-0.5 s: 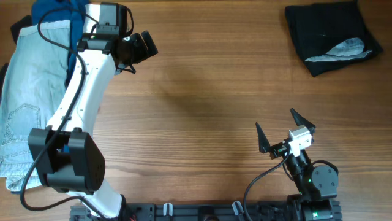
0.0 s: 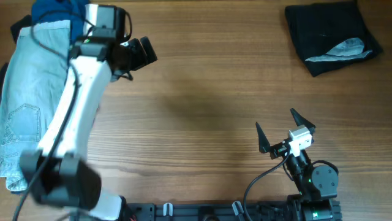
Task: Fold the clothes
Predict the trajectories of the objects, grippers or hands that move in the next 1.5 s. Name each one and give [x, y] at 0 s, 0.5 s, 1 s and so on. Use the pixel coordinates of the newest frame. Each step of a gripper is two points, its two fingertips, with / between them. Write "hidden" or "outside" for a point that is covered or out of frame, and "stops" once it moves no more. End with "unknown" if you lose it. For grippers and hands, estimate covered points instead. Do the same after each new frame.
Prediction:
robot's left gripper: [125, 68]/[153, 54] [76, 96]/[110, 88] [87, 116]/[119, 111] [91, 121]/[122, 115]

